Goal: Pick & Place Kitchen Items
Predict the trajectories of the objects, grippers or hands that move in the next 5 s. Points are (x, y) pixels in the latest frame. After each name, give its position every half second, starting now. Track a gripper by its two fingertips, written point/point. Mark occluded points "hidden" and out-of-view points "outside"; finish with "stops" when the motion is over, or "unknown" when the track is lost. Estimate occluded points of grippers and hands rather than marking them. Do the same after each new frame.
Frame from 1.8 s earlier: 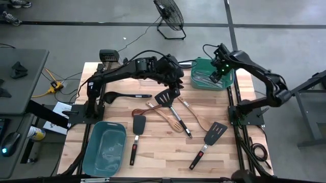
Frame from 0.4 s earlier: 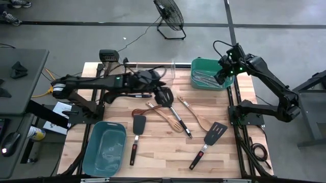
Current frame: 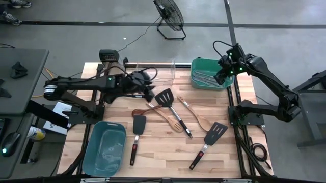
black ladle: (125, 97) (125, 97) (125, 97) (125, 97) (125, 97) (125, 97) (125, 96) (126, 96) (126, 96) (130, 93) (138, 88)
robot's left gripper: (153, 81)/(155, 84) (138, 82)/(141, 84) (132, 85)/(136, 90) (134, 91)/(135, 98) (135, 91)/(135, 98) (136, 92)/(136, 99) (136, 94)/(136, 97) (135, 97)/(135, 98) (134, 96)/(134, 97) (140, 93)/(140, 94) (149, 84)/(149, 85)

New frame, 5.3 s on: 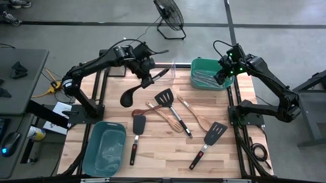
black ladle: (142, 86) (144, 87) (144, 87) (137, 93) (129, 95) (120, 102) (115, 118) (106, 131) (101, 137) (101, 143) (102, 147)
robot's left gripper: (154, 81)/(154, 82) (156, 81)/(156, 82) (154, 82)/(155, 83) (147, 87)/(148, 88) (138, 87)/(139, 88) (126, 92)/(128, 93) (121, 107)/(122, 108) (113, 118)/(114, 118) (110, 124)/(111, 125) (109, 131)/(110, 132) (112, 135)/(114, 136)

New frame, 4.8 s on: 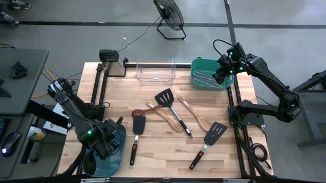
black ladle: (101, 147) (104, 147) (107, 147) (111, 148) (115, 149) stops
robot's left gripper: (111, 134)/(112, 135) (110, 135)/(111, 136) (108, 135)/(110, 138) (106, 137)/(109, 141) (106, 134)/(110, 138) (112, 129)/(116, 133) (121, 114)/(125, 117) (128, 98)/(132, 102) (129, 92)/(133, 96) (134, 86)/(137, 89) (134, 82)/(137, 86)
robot's right gripper: (212, 76)/(216, 72) (212, 76)/(215, 72) (212, 76)/(215, 72) (212, 76)/(215, 72) (212, 76)/(215, 72) (212, 76)/(216, 72) (215, 86)/(219, 83) (213, 90)/(216, 87) (203, 92)/(207, 87) (195, 105)/(199, 100) (192, 112)/(196, 108)

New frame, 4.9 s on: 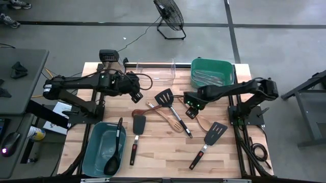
robot's right gripper: (192, 111)/(196, 107) (191, 113)/(195, 109) (190, 112)/(195, 107) (192, 115)/(196, 110) (194, 118)/(199, 114) (195, 116)/(198, 113) stops

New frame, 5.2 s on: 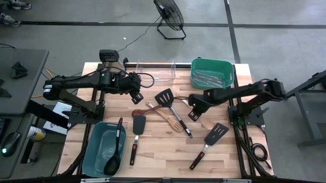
light wooden spoon: (196, 113) (190, 102) (184, 88) (183, 87) (181, 87) (179, 89) (176, 89) (177, 89) (177, 91) (176, 92) (173, 93)
robot's left gripper: (137, 84)/(140, 88) (147, 81)/(150, 86) (161, 76)/(165, 84) (173, 76)/(177, 84) (180, 76)/(183, 84) (181, 76)/(184, 84) (181, 78)/(183, 83) (181, 80)/(182, 82) (181, 80)/(182, 83) (182, 85)/(182, 87) (182, 86)/(182, 89)
robot's right gripper: (194, 113)/(196, 112) (190, 104)/(191, 102) (184, 92)/(185, 90) (182, 91)/(182, 89) (181, 92)/(181, 90) (179, 93)/(179, 91) (177, 92)/(177, 90) (178, 91)/(177, 89) (179, 95)/(178, 88) (184, 94)/(184, 86) (187, 92)/(187, 85)

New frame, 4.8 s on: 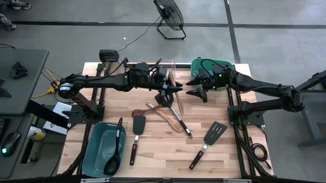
light wooden spoon: (176, 93) (167, 92) (155, 96) (138, 105) (119, 117) (109, 124) (110, 126) (107, 133) (100, 141) (101, 142) (103, 145)
robot's left gripper: (182, 85)/(182, 88) (178, 85)/(178, 87) (161, 85)/(162, 87) (143, 94)/(145, 96) (127, 107)/(128, 108) (117, 111)/(119, 112) (118, 113)/(120, 115) (112, 119)/(115, 120) (103, 126)/(106, 127) (104, 129)/(107, 130) (103, 129)/(109, 131)

